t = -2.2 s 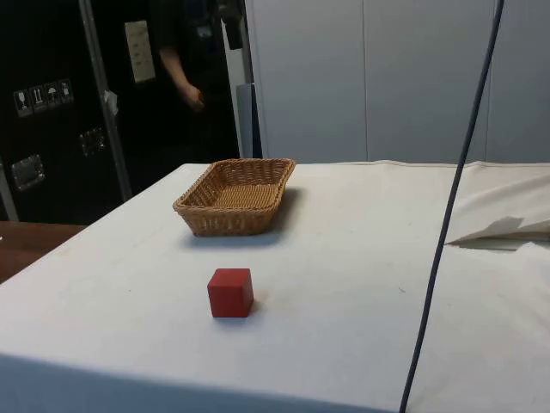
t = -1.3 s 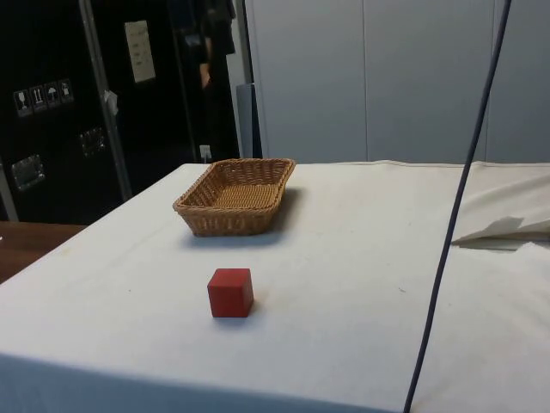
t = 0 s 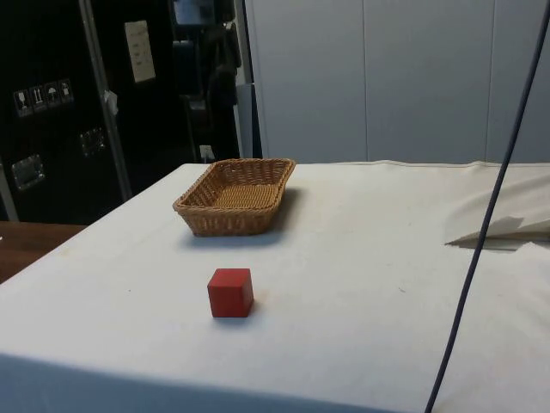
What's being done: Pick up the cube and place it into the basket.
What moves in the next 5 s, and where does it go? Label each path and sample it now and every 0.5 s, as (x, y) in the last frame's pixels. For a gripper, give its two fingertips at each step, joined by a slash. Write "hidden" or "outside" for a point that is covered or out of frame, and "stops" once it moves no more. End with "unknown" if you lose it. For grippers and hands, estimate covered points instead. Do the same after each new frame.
robot gripper: (200, 126)/(226, 105) (200, 157)/(224, 134) (199, 181)/(222, 158) (205, 207)/(223, 180) (207, 232)/(224, 203) (207, 261)/(224, 232) (213, 283)/(229, 251) (219, 292)/(235, 259) (225, 299)/(240, 265) (227, 303)/(238, 276) (227, 302)/(235, 281)

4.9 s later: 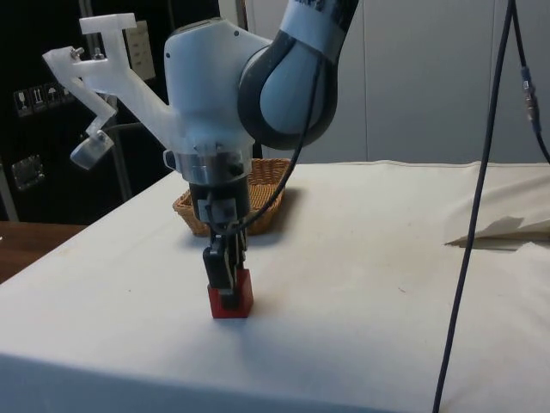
red cube: (230, 293) (223, 275) (215, 249) (206, 212) (201, 182) (203, 163) (209, 150) (216, 142) (223, 140) (229, 147) (233, 163)
robot gripper: (229, 306)/(236, 285) (222, 287)/(230, 268) (214, 260)/(222, 242) (203, 222)/(212, 206) (197, 191)/(208, 177) (199, 171)/(209, 158) (206, 158)/(215, 146) (213, 149)/(222, 138) (220, 146)/(229, 136) (227, 152)/(235, 143) (231, 168)/(238, 159)

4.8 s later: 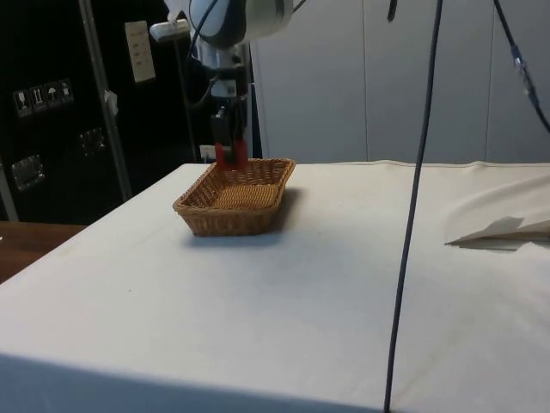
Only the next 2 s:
red cube: (231, 155) (236, 175) (239, 190) stops
robot gripper: (229, 161)/(236, 151) (235, 180)/(242, 170) (237, 195)/(244, 185) (234, 194)/(247, 175) (230, 184)/(245, 169)

